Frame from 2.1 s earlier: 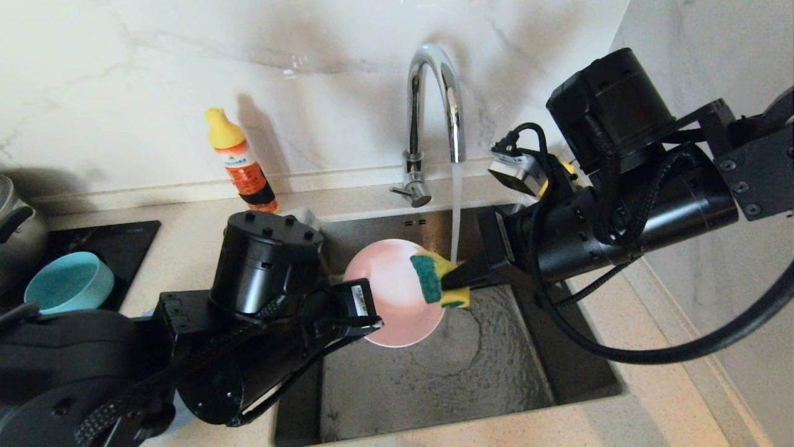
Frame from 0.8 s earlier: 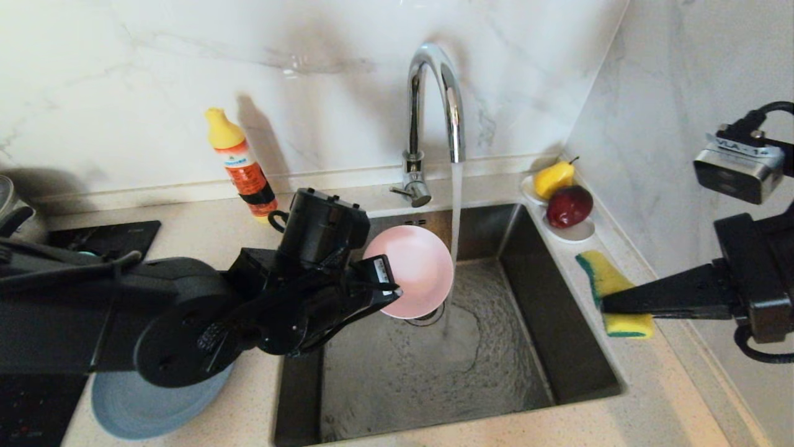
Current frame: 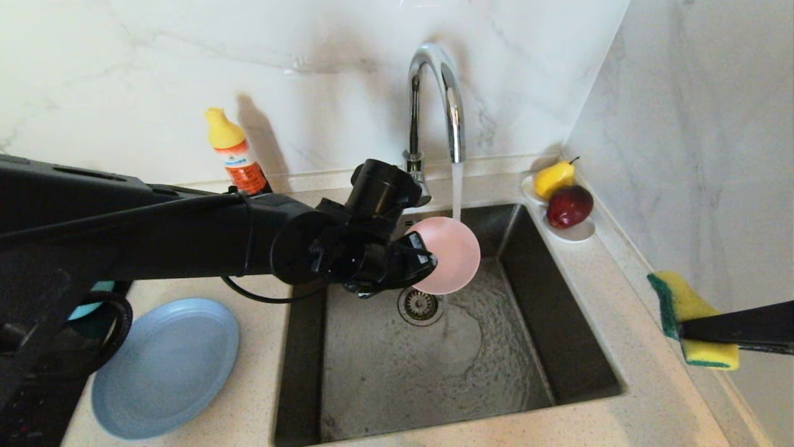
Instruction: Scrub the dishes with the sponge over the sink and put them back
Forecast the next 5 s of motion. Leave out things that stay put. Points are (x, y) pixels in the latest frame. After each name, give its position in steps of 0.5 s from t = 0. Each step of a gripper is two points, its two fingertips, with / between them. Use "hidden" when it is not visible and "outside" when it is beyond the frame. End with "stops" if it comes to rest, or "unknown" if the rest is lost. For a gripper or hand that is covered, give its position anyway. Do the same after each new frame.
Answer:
pink bowl: (440, 256) (449, 249) (445, 255) (428, 258) (392, 248) (357, 196) (339, 158) (331, 140) (331, 185) (220, 211) (80, 262)
yellow and green sponge: (692, 322) (696, 334) (694, 336) (687, 345) (669, 351) (649, 353) (641, 354) (639, 355) (644, 355) (651, 364) (644, 370)
robot's left gripper: (408, 270)/(408, 270) (417, 264)/(417, 264) (417, 270)/(418, 269) (395, 282)/(396, 281) (359, 267)/(360, 266) (319, 196)/(320, 196) (304, 144)/(305, 144) (301, 142)/(301, 142) (305, 192)/(305, 191) (201, 217)/(202, 217) (28, 296)/(30, 295)
robot's right gripper: (686, 327)/(686, 328) (690, 341)/(691, 342) (690, 338)/(690, 339) (679, 347)/(680, 347) (659, 356)/(660, 357) (641, 354)/(642, 355) (632, 360)/(633, 360) (631, 360)/(632, 361) (638, 360)/(638, 360) (648, 366)/(648, 367) (638, 376)/(638, 376)

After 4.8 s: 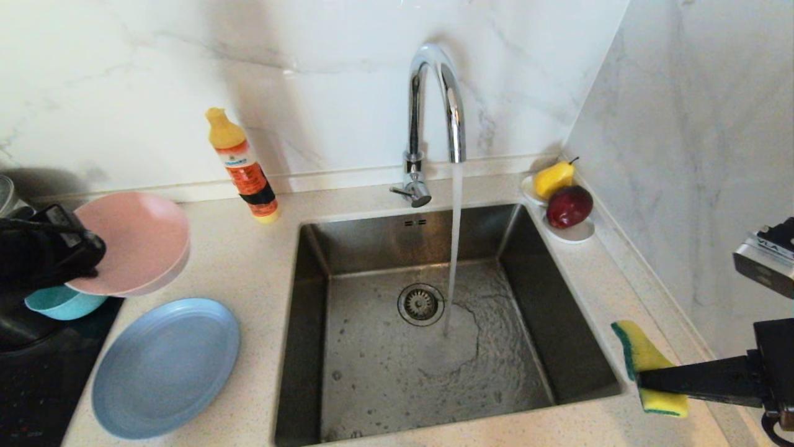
pink bowl: (125, 243) (17, 292) (0, 349) (4, 367) (7, 384) (10, 396) stops
yellow and green sponge: (649, 370) (637, 370) (627, 364) (622, 364) (618, 365) (616, 365) (616, 366) (617, 367) (616, 371) (614, 374) (613, 376)
robot's left gripper: (89, 276)/(90, 276) outside outside outside outside outside outside (20, 391)/(39, 379) (35, 422)/(95, 386) (51, 439)/(121, 393) (69, 437)/(139, 389)
robot's right gripper: (643, 375)/(643, 376) (631, 375)/(632, 376) (620, 370)/(621, 370) (611, 371)/(612, 371) (609, 370)/(609, 370) (608, 371)/(609, 371) (610, 373)/(611, 374) (611, 374)/(611, 375) (610, 378)/(611, 379) stops

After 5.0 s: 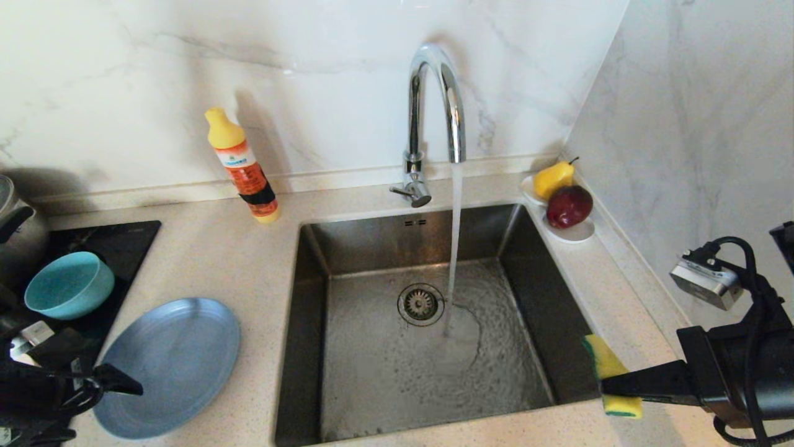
blue plate: (166, 368) (166, 368) (166, 368) (175, 363) (174, 361) (166, 354) (212, 362) (320, 344) (409, 334) (466, 320) (475, 293)
yellow and green sponge: (613, 376) (612, 375) (612, 374) (612, 373) (612, 372) (613, 371) (621, 373) (633, 371) (645, 369) (653, 368) (653, 368)
robot's left gripper: (69, 437)/(139, 389) (86, 427)/(149, 378) (95, 424)/(145, 384) (120, 404)/(122, 402) (111, 402)/(114, 401) (78, 388)/(79, 387) (128, 376)/(129, 375) (246, 338)/(247, 338) (359, 322)/(360, 322) (402, 320)/(403, 320) (418, 300)/(419, 300)
robot's right gripper: (607, 383)/(607, 383) (605, 379)/(605, 379) (605, 380)/(606, 381) (605, 379)/(606, 379) (606, 379)/(607, 380) (606, 378)/(606, 379) (614, 379)/(614, 379) (627, 378)/(627, 379) (640, 375)/(641, 376) (645, 372)/(645, 373) (648, 373)/(648, 374)

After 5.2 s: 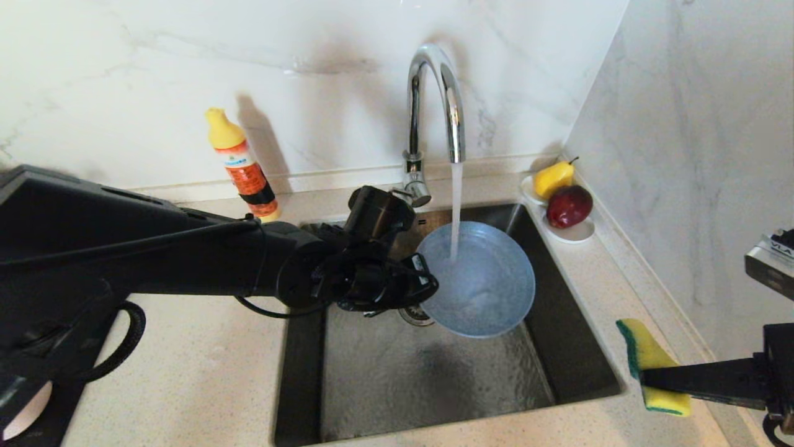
blue plate: (474, 279) (443, 272) (381, 262) (355, 243) (345, 250) (349, 313) (358, 342) (379, 339) (386, 318) stops
yellow and green sponge: (653, 369) (651, 369) (648, 369) (648, 369) (648, 378) (614, 405) (521, 415) (424, 414) (371, 405) (360, 391) (366, 366)
robot's left gripper: (416, 291)/(417, 291) (390, 287)/(391, 287) (334, 266)/(334, 266) (299, 241)/(300, 241) (286, 233)/(287, 233) (279, 310)/(279, 310) (282, 317)/(282, 318) (304, 314)/(305, 315) (316, 296)/(316, 296) (318, 295)/(319, 295) (314, 301)/(315, 301)
robot's right gripper: (647, 373)/(647, 374) (644, 373)/(644, 373) (641, 373)/(642, 374) (642, 374)/(642, 375) (646, 376)/(647, 376) (619, 421)/(619, 421) (523, 446)/(523, 446) (413, 439)/(415, 439) (361, 417)/(362, 417) (345, 400)/(346, 400) (363, 357)/(365, 357)

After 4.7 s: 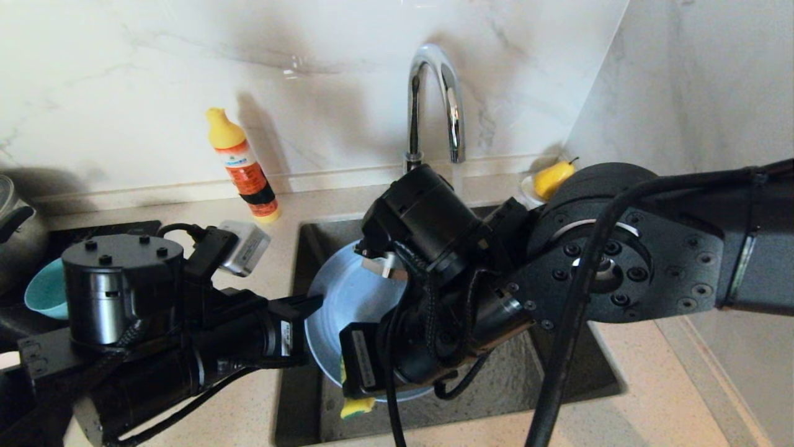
yellow and green sponge: (359, 384) (373, 351) (387, 323) (404, 300) (416, 318) (385, 340) (381, 322) (384, 294) (376, 303) (366, 315) (356, 327)
robot's right gripper: (351, 384)/(353, 384) (371, 346)/(372, 346) (383, 324)/(384, 324) (409, 291)/(410, 292) (427, 315)/(428, 315) (389, 345)/(390, 345) (356, 326)/(358, 326) (389, 287)/(390, 287) (423, 299)/(424, 299) (387, 349)/(388, 349) (356, 325)/(357, 325)

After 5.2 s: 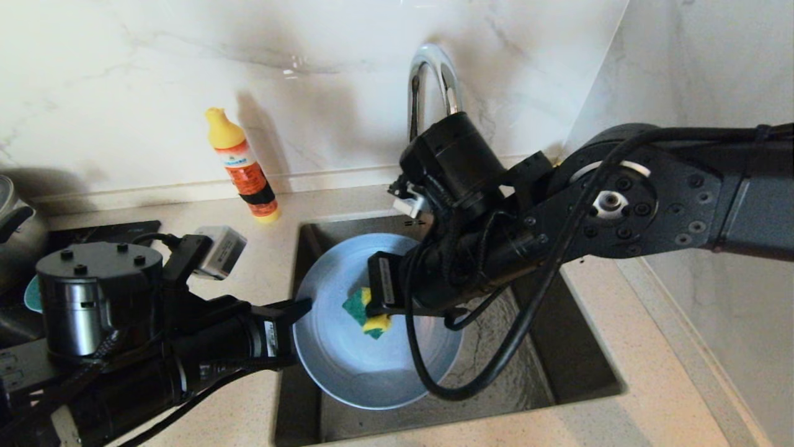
blue plate: (378, 320) (374, 319) (390, 296) (421, 281) (455, 273) (457, 280) (387, 266) (330, 241) (312, 234) (259, 268) (205, 303)
yellow and green sponge: (367, 312) (428, 290) (527, 225) (651, 257) (687, 303) (694, 313) (695, 318) (685, 332) (681, 337) (667, 348) (652, 349)
robot's left gripper: (305, 304)/(305, 304) (300, 305)/(301, 305) (320, 290)/(321, 290) (362, 282)/(363, 282) (401, 273)/(402, 273) (408, 284)/(408, 284) (332, 262)/(332, 262) (279, 236)/(279, 236) (256, 231)/(257, 231) (185, 277)/(186, 277) (112, 339)/(113, 338)
robot's right gripper: (375, 307)/(376, 307) (429, 293)/(430, 293) (529, 224)/(530, 225) (670, 266)/(671, 267) (685, 306)/(686, 307) (691, 316)/(691, 317) (693, 321)/(694, 321) (681, 335)/(681, 335) (677, 341)/(678, 342) (661, 347)/(662, 348) (646, 352)/(647, 352)

